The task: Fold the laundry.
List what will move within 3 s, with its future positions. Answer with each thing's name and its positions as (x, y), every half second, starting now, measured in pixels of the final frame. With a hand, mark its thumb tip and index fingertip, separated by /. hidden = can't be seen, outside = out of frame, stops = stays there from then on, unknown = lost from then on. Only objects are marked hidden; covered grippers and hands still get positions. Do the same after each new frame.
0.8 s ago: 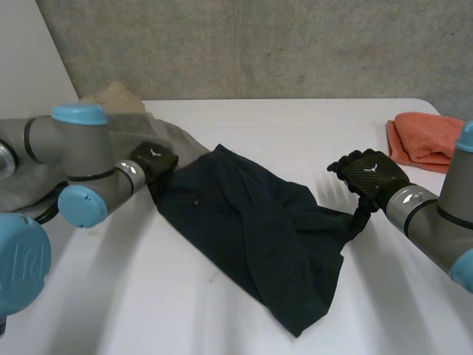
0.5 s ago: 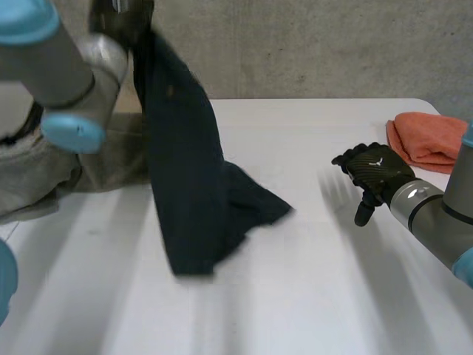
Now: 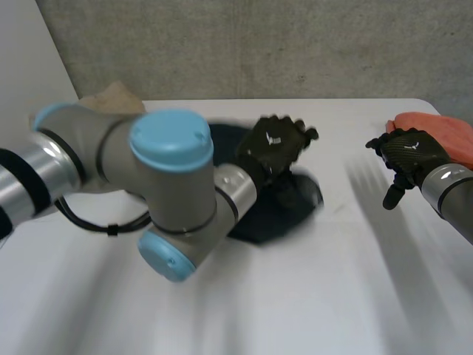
dark navy shorts: (238, 185) (226, 189) (225, 182) (259, 203) (264, 150) (259, 78) (249, 142)
left gloved robot hand: (289, 205)/(316, 135) (160, 194)/(175, 131) (160, 178)/(173, 139) (163, 167)/(183, 109) outside outside (170, 203)/(187, 178)
right gloved robot hand: (387, 206)/(367, 146) (335, 229)/(295, 168) (315, 218)/(289, 179) (360, 204)/(324, 148) outside outside (327, 214)/(314, 184)

